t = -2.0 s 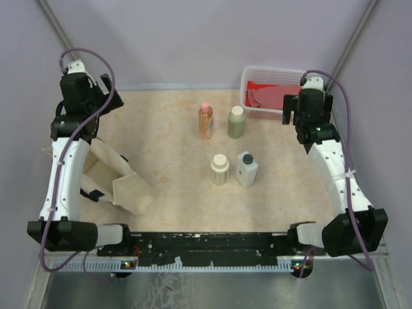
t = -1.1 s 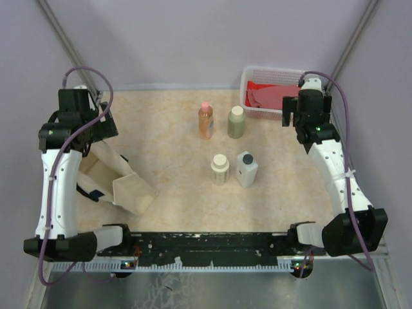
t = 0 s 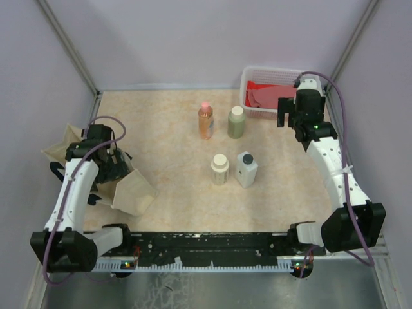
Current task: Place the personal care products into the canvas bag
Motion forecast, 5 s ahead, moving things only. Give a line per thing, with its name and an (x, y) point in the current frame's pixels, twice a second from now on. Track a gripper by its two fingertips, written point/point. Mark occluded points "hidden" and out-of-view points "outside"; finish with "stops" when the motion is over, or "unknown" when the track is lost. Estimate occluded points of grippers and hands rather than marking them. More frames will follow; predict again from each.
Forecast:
beige canvas bag: (103, 171) (103, 170) (107, 167) (146, 151) (164, 143) (173, 140) (173, 140) (173, 140) (173, 140) (172, 139) (175, 140)
robot's left gripper: (98, 189)/(122, 179) (107, 192)/(128, 180) (120, 196)/(140, 184) (152, 180)/(172, 173) (180, 169)/(200, 165) (166, 150)/(189, 147) (128, 118)/(153, 112) (117, 139)/(141, 130) (131, 133)/(152, 124) (148, 138)/(154, 136) (159, 140)/(160, 139)
robot's right gripper: (285, 117)/(311, 117) (278, 118)/(304, 117) (276, 118)/(302, 117) (277, 119)/(303, 117) (277, 120)/(303, 119) (270, 122)/(294, 120) (244, 107)/(267, 104) (235, 108)/(258, 107) (233, 111)/(255, 109) (230, 115)/(251, 112) (229, 117)/(250, 113)

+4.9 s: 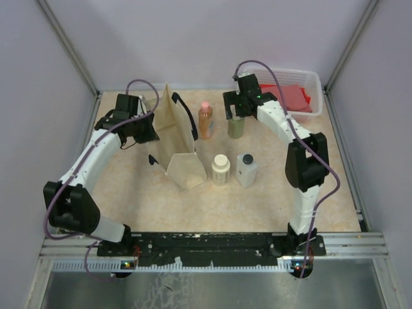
beige canvas bag: (174, 139) (182, 149) (185, 153) stops
green bottle with cream cap: (236, 123) (236, 123) (236, 123) (236, 124) (239, 99) (203, 82) (188, 108) (183, 125) (181, 133) (182, 137) (182, 138)
robot's left gripper: (158, 139)/(159, 139) (161, 151)/(162, 151) (165, 152)/(166, 152) (165, 148)/(167, 148) (166, 145)/(167, 145) (169, 142)/(170, 142) (168, 143)/(169, 143) (166, 147)/(167, 147) stops
robot's right gripper: (229, 116)/(250, 112) (229, 119)/(249, 115) (227, 123)/(245, 119) (230, 124)/(244, 120) (233, 100)/(250, 95) (201, 79)/(217, 73) (178, 116)/(191, 108) (174, 129)/(187, 121) (174, 133)/(187, 125) (175, 136)/(188, 128) (175, 139)/(188, 131)

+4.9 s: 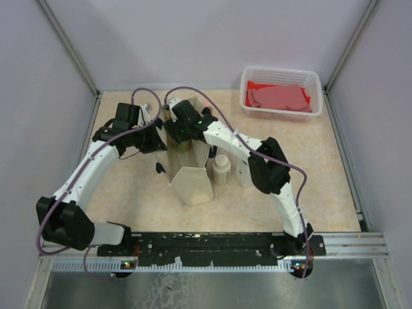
orange bottle with pink cap: (206, 122) hidden hidden (206, 122) (207, 122) (211, 121) (212, 121) (212, 121) (212, 121) (211, 122) (221, 102)
robot's right gripper: (175, 139)/(188, 131) (174, 139)/(189, 128) (181, 118)/(200, 105) (201, 94)/(222, 88) (205, 101)/(223, 101) (202, 114)/(220, 116) (202, 115)/(220, 116) (201, 119)/(219, 112) (203, 126)/(217, 115) (205, 122)/(213, 115) (216, 111)/(226, 105)

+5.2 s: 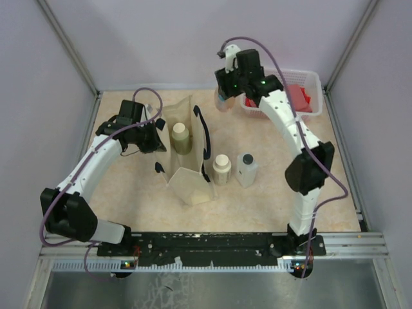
orange bottle with pink cap: (225, 94) (207, 95) (184, 120) (184, 135) (185, 140) (185, 148) stops
robot's right gripper: (220, 91)/(231, 85) (204, 65)/(214, 57) (182, 113)/(188, 105) (185, 144)/(189, 134) (181, 141)/(185, 129) (181, 147)/(184, 137) (180, 148)/(183, 138) (179, 149)/(186, 133) (183, 126)/(196, 105) (226, 122)/(248, 108) (232, 151)/(251, 136)

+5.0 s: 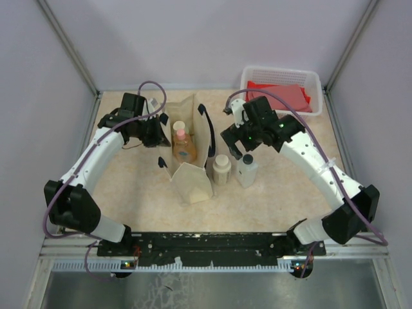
white bottle with dark cap: (247, 170) (247, 170) (247, 170) (247, 170) (250, 157) (252, 111) (214, 92) (191, 129) (189, 142) (187, 150) (188, 152)
robot's right gripper: (233, 152)/(251, 137) (236, 166)/(253, 151) (236, 172)/(252, 159) (240, 170)/(249, 162) (245, 165)/(253, 159) (248, 104)/(259, 98) (217, 92)/(225, 83) (192, 130)/(195, 120) (191, 142)/(194, 131) (192, 155)/(192, 143) (191, 158)/(191, 147)

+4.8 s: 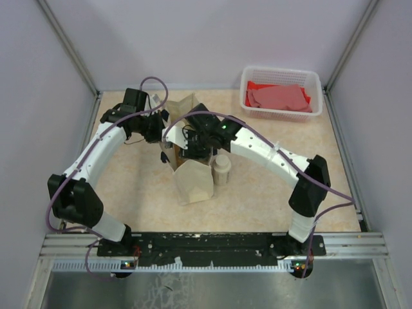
cream bottle: (221, 170) (221, 170) (221, 170) (221, 170) (221, 170) (221, 170) (221, 170) (221, 170) (220, 170) (220, 169) (235, 148)
robot's right gripper: (193, 157)/(194, 145) (189, 162)/(189, 152) (188, 162)/(187, 151) (186, 164)/(187, 142) (194, 126)/(205, 98) (224, 158)/(237, 137) (220, 165)/(232, 146) (219, 175)/(229, 158) (218, 176)/(229, 160) (217, 170)/(226, 159) (230, 155)/(241, 144)

